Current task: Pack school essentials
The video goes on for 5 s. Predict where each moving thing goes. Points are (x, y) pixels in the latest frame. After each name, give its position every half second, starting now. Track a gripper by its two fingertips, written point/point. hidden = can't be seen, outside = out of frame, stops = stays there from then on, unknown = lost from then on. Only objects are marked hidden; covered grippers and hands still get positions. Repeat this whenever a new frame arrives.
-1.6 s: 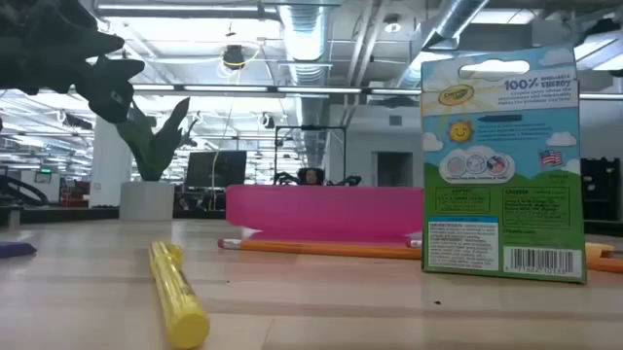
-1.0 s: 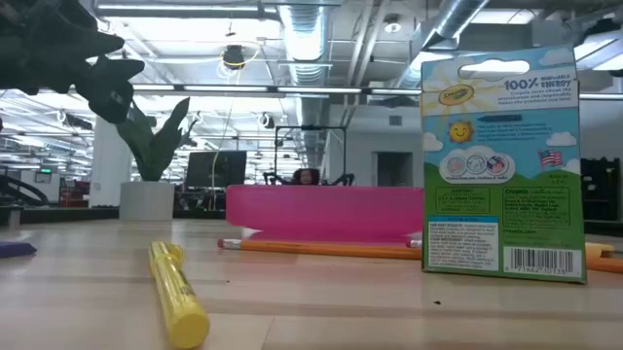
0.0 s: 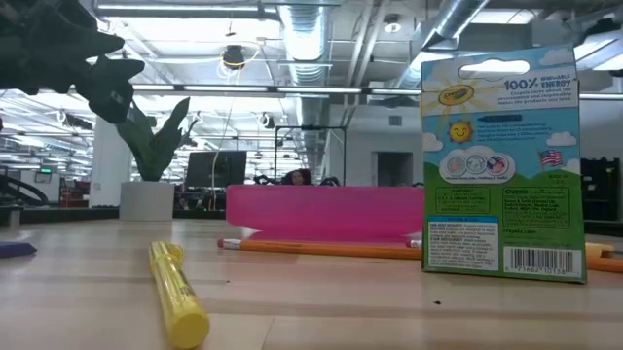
robot's left gripper: (142, 68)/(125, 50) (156, 78)/(151, 55) (166, 88)/(165, 67) stops
robot's right gripper: outside outside outside outside (494, 15)/(472, 70) (482, 32)/(467, 87) (486, 21)/(470, 87) outside/(549, 67) outside (593, 181)/(598, 195) (585, 260)/(595, 267)

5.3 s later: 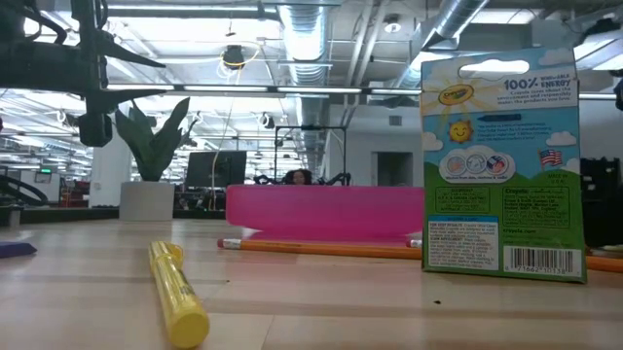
orange marker: (563, 249) (563, 249) (555, 248) hidden (563, 225) hidden (380, 55) (345, 79) (302, 108) (306, 168) hidden
robot's right gripper: (582, 258)/(595, 265) (574, 203)/(581, 215) (602, 294)/(614, 295) (603, 293)/(605, 292) (606, 232)/(609, 233) (532, 116)/(534, 118) (424, 64)/(426, 67) (365, 47)/(367, 51) (322, 107)/(325, 111) (324, 170)/(328, 172) (325, 192)/(329, 194)

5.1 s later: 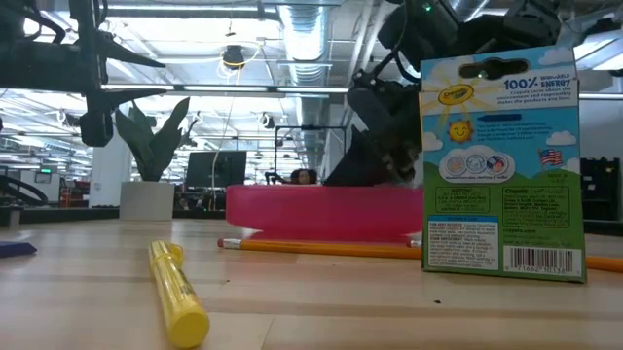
robot's right gripper: (324, 190)/(327, 192) (324, 191)/(328, 193) (332, 202)/(335, 204) (328, 230)/(332, 232) (322, 199)/(333, 207) (428, 78)/(430, 103) (620, 160)/(602, 185) (582, 304)/(578, 305) (609, 324)/(608, 324) (610, 246)/(610, 246) (514, 130)/(514, 132)

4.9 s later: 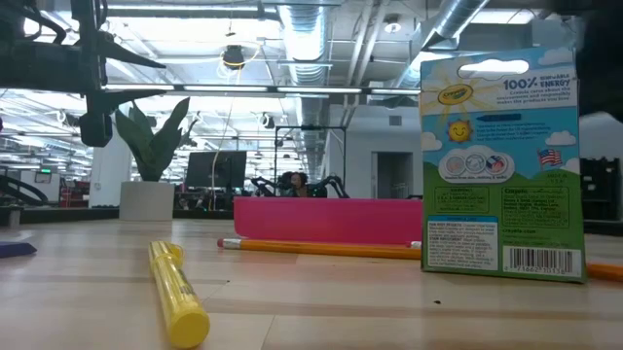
Crayola crayon box: (502, 165) (502, 165) (502, 165) (497, 160) (493, 155) (485, 212) (477, 284) stops
orange pencil: (540, 262) (540, 262) (540, 262) (519, 264) (499, 265) (495, 235) (496, 196) (422, 168) (361, 151) (348, 181) (342, 193)
robot's right gripper: (518, 133)/(518, 133) outside outside/(613, 235) outside outside outside (550, 209)/(549, 209) (444, 128)/(445, 128) (391, 148)/(391, 148) (374, 189)/(375, 189) (372, 193)/(373, 192)

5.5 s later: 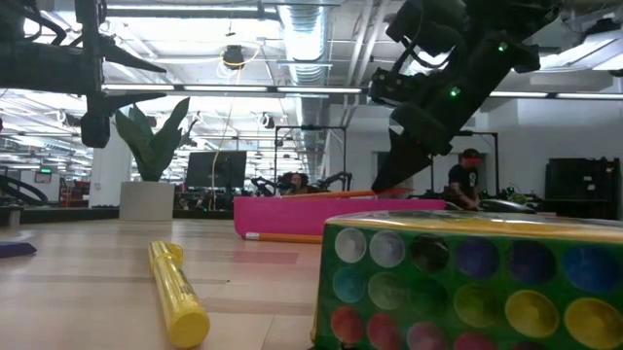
orange pencil: (358, 241) (358, 241) (358, 241) (358, 241) (358, 241) (358, 241) (358, 241) (358, 241) (359, 241) (360, 240) (346, 235)
robot's right gripper: (372, 195)/(373, 195) (373, 197)/(374, 196) (365, 166)/(368, 167) (471, 138)/(466, 148) (470, 245)/(456, 248) (441, 224)/(432, 226) (432, 241)/(430, 238) (445, 248)/(440, 246) (441, 240)/(436, 240) (417, 270)/(418, 267) (426, 278)/(426, 278)

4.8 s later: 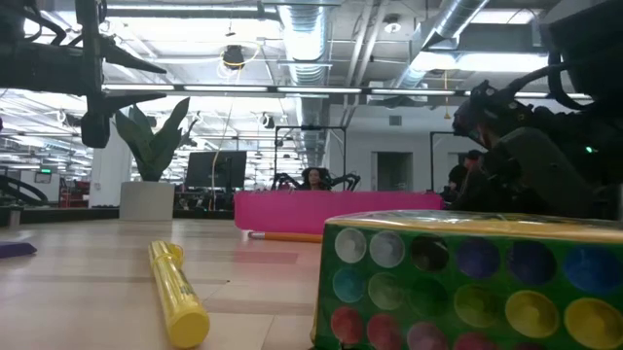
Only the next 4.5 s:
orange pencil: (360, 240) (324, 228) (319, 205) (334, 175) hidden hidden hidden hidden hidden hidden
robot's right gripper: (424, 279)/(425, 278) (406, 261)/(406, 261) (341, 174)/(341, 175) (373, 132)/(374, 133) (395, 179)/(395, 179) (392, 190)/(393, 190) (379, 202)/(381, 202) (404, 18)/(386, 58) outside outside

